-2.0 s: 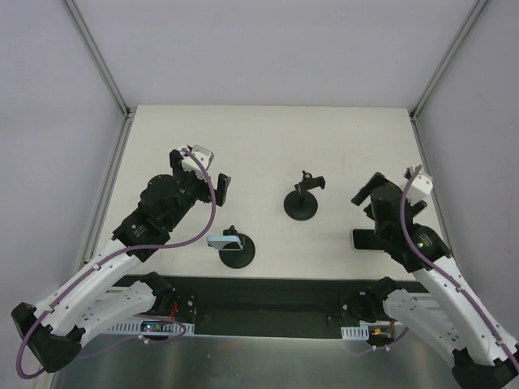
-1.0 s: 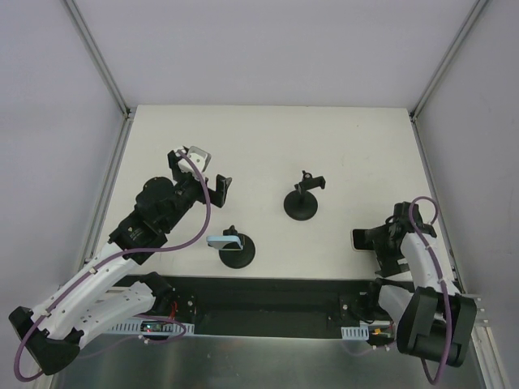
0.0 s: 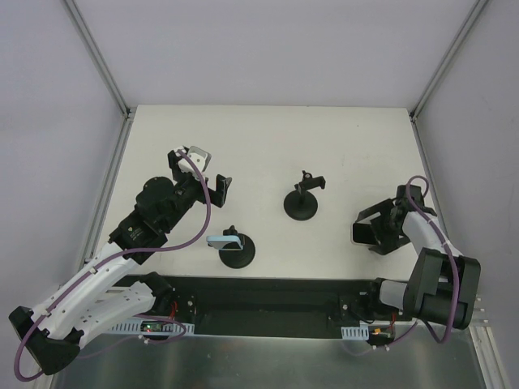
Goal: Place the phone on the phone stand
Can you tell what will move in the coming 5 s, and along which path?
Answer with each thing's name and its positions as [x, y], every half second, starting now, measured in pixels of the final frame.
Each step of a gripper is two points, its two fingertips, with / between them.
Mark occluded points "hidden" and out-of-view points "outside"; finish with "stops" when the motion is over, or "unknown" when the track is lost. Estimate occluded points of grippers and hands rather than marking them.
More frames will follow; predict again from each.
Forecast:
black phone with pale case: [374, 235] [375, 230] [375, 226] [374, 218] [368, 202] [359, 192] [328, 197] [314, 207] [310, 208] [308, 211] [304, 216]
robot's left gripper: [201, 161]/[231, 176] [201, 161]/[231, 176] [200, 160]/[230, 176] [201, 161]/[231, 176] [204, 163]/[234, 176] [240, 136]/[264, 151] [305, 173]/[319, 178] [313, 185]/[321, 190] [305, 196]/[312, 202] [304, 200]/[305, 200] [299, 208]/[299, 210]
robot's right gripper: [358, 222]/[371, 247] [367, 216]/[374, 243] [371, 216]/[377, 239] [370, 215]/[380, 230] [358, 203]/[376, 212] [351, 191]/[371, 195] [317, 207]/[333, 200] [307, 217]/[323, 205] [304, 219]/[321, 207] [304, 217]/[324, 202] [299, 228]/[312, 212]

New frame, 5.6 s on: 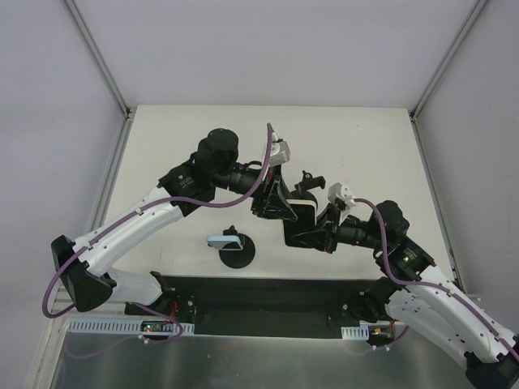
black phone with pale case: [299, 224] [296, 224] [282, 211] [261, 193] [266, 196] [281, 199] [299, 197] [308, 196] [309, 198] [308, 198] [304, 196]
black phone stand: [303, 197] [303, 197] [303, 197] [303, 197] [303, 197] [303, 197] [300, 200] [295, 204] [293, 209] [292, 211] [294, 207]
robot's left gripper: [299, 209]/[299, 217] [300, 211]/[300, 213] [284, 193]/[285, 194] [261, 178]/[262, 180] [267, 180]/[268, 182] [279, 182]/[280, 184] [304, 177]/[304, 179] [313, 179]/[313, 181] [312, 186]/[312, 188] [309, 184]/[309, 186] [300, 181]/[301, 183]
robot's right gripper: [292, 234]/[292, 231] [288, 234]/[289, 232] [296, 210]/[318, 196] [326, 190]/[348, 185] [318, 184]/[330, 179] [322, 181]/[322, 181] [319, 182]/[319, 182] [316, 184]/[316, 184] [312, 187]/[312, 186] stops

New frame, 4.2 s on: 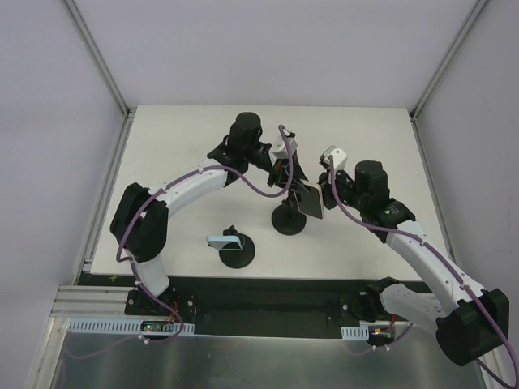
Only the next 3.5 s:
black phone with pale case: [309, 199] [307, 197] [302, 195] [289, 176] [285, 205] [285, 242] [289, 241] [291, 240]
black phone stand: [292, 212] [292, 210] [296, 205] [282, 186] [282, 218] [284, 256] [287, 252] [289, 249]
robot's left gripper: [311, 186]/[310, 188] [308, 181]/[308, 183] [297, 175]/[299, 176] [283, 148]/[284, 149] [297, 192]/[297, 194] [293, 226]/[293, 228] [297, 222]/[297, 226] [276, 185]/[282, 222]
robot's right gripper: [309, 189]/[310, 189] [311, 187]/[311, 186] [317, 187]/[318, 187] [303, 190]/[312, 189] [322, 206]/[344, 200] [313, 220]/[332, 212] [313, 223]/[332, 215] [338, 213]/[368, 205]

